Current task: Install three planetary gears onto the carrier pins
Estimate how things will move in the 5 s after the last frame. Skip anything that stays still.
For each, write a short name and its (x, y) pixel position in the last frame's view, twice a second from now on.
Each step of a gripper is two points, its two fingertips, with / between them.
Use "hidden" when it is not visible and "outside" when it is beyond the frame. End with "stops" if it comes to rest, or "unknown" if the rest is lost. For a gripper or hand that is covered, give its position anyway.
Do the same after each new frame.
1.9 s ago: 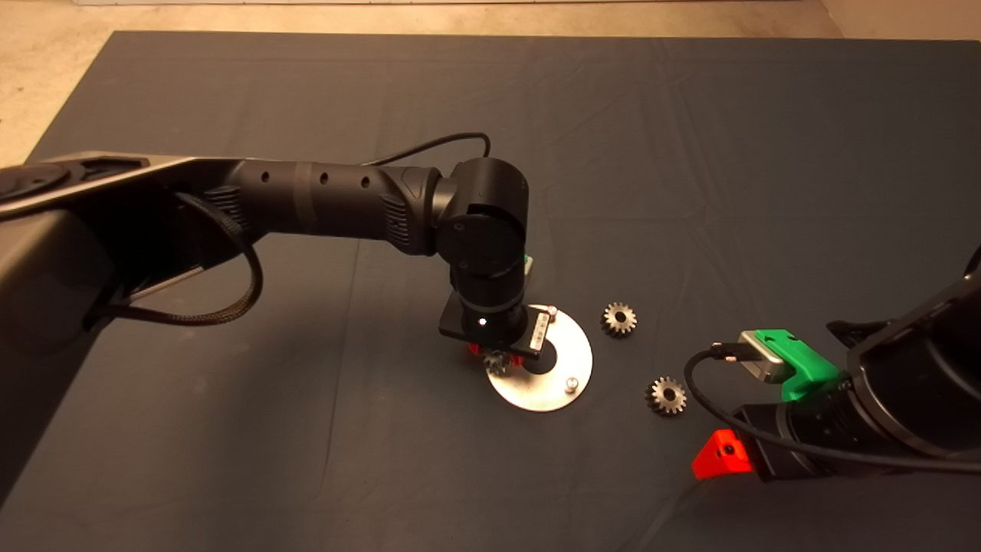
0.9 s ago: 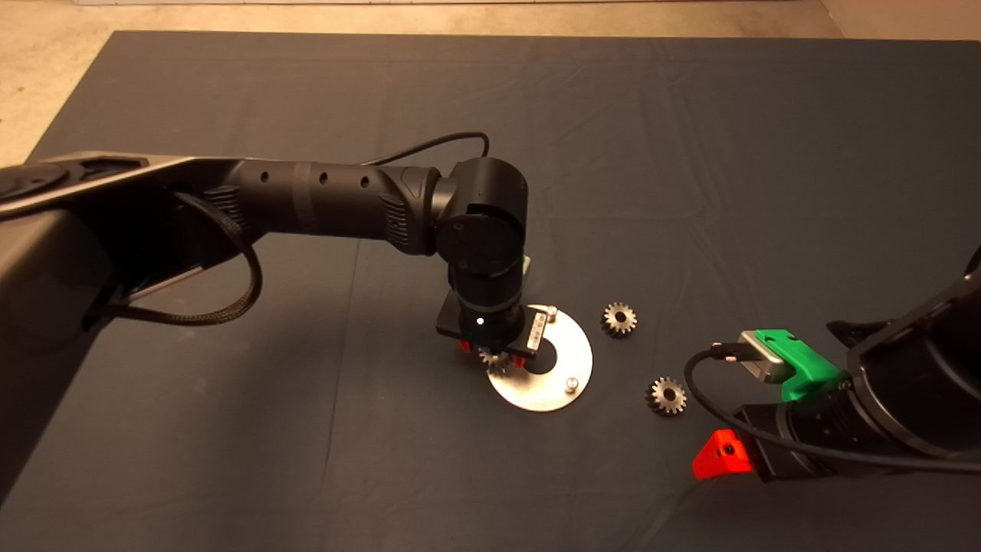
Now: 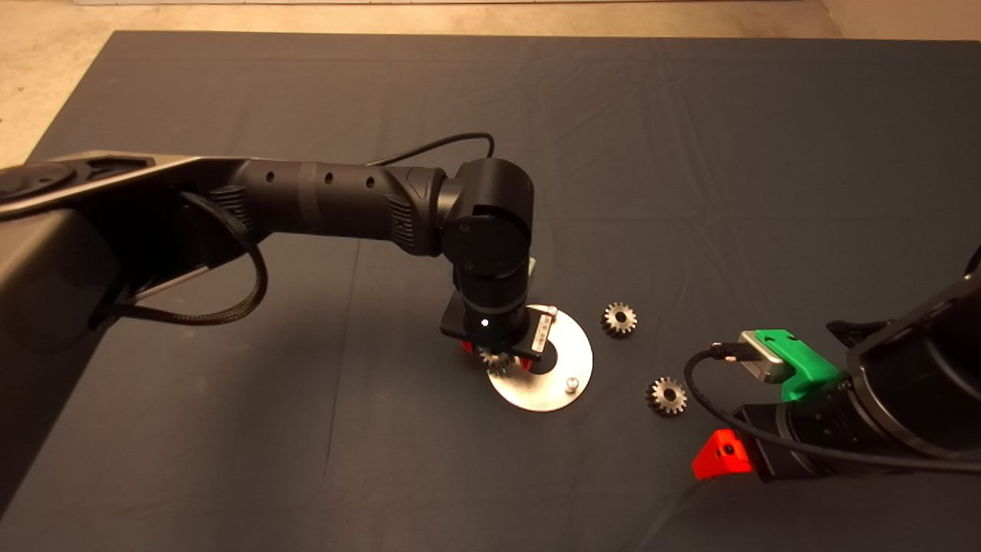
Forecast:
robot's left gripper: (480, 354)/(522, 365) (491, 358)/(533, 369) (446, 348)/(494, 358) (276, 400)/(339, 406) (141, 516)/(231, 524) outside outside outside outside stops
robot's right gripper: (705, 474)/(799, 472) (705, 474)/(799, 473) (705, 474)/(799, 473) (705, 469)/(797, 464) (690, 393)/(762, 375) (679, 355)/(731, 322) (631, 331)/(674, 293) (606, 336)/(641, 293) (603, 338)/(633, 291) stops

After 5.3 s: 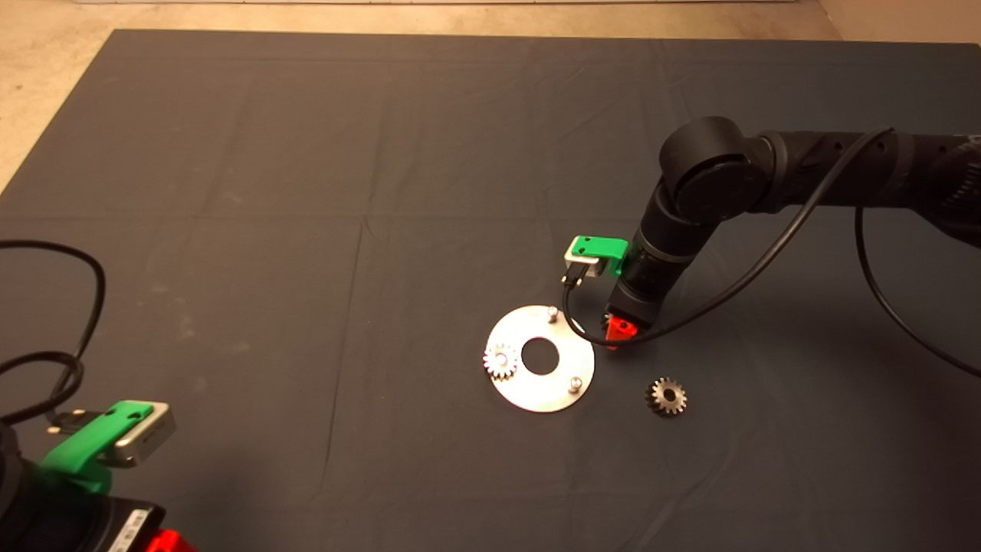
small silver gear: (619, 319) (619, 319) (619, 319) (619, 319) (619, 319) (618, 319) (611, 313) (595, 298) (573, 296) (561, 304) (559, 308)
robot's right gripper: (611, 341)/(631, 296) (612, 344)/(629, 303) (612, 337)/(627, 302) (613, 333)/(626, 302) (616, 331)/(627, 307) (618, 328)/(627, 307) (614, 323)/(623, 302) (603, 301)/(612, 279) (571, 308)/(580, 285) (565, 309)/(574, 286) (561, 316)/(569, 293)

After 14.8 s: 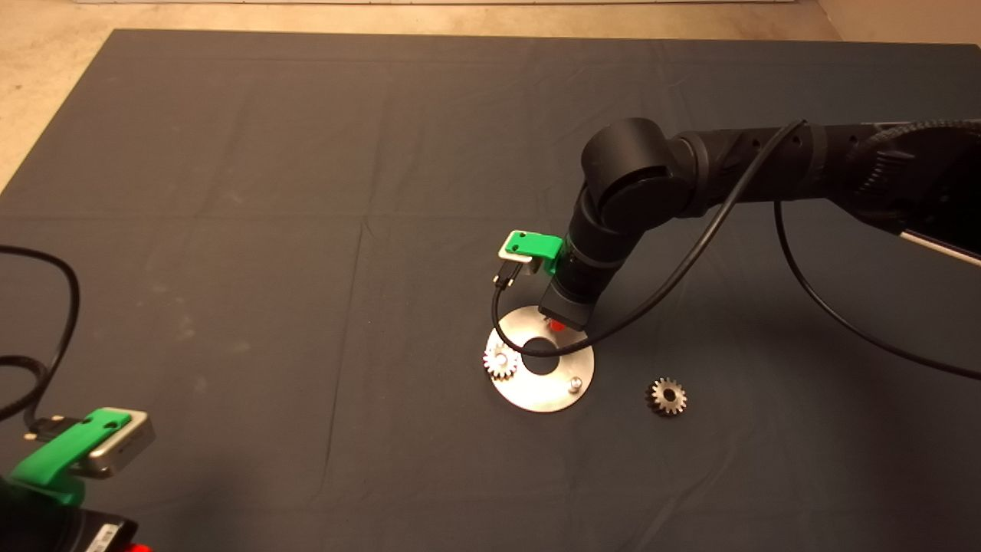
robot's right gripper: (555, 322)/(566, 300) (554, 322)/(565, 299) (554, 321)/(565, 299) (550, 319)/(562, 297) (549, 319)/(560, 297) (548, 318)/(560, 295) (551, 318)/(565, 291) (663, 355)/(675, 312) (702, 402)/(710, 350) (719, 438)/(710, 376) (690, 408)/(680, 351)

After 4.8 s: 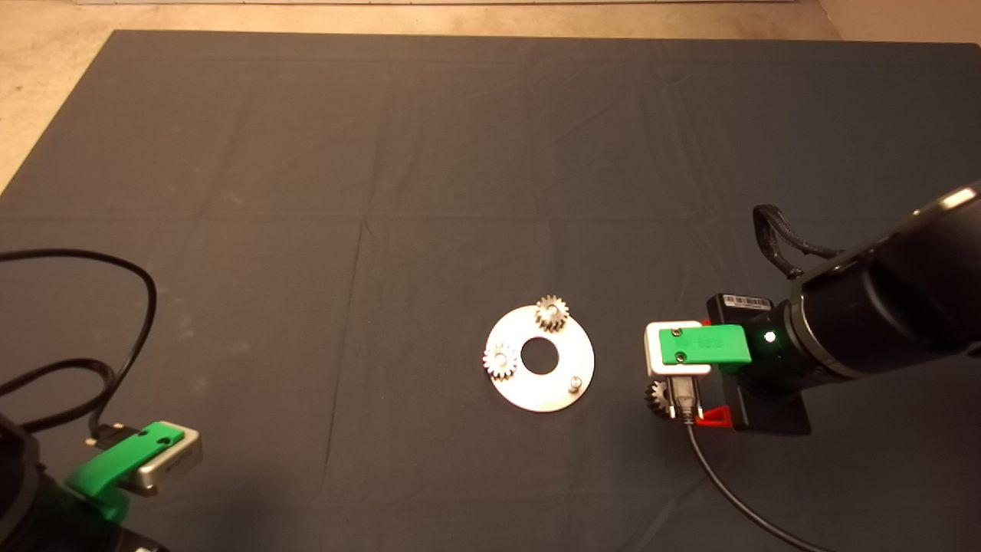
robot's right gripper: (702, 417)/(692, 358) (688, 413)/(678, 357) (702, 420)/(692, 366) (705, 426)/(696, 373) (700, 443)/(691, 390) (691, 420)/(687, 372) (686, 411)/(683, 364) (683, 419)/(679, 371) (675, 430)/(670, 378) stops

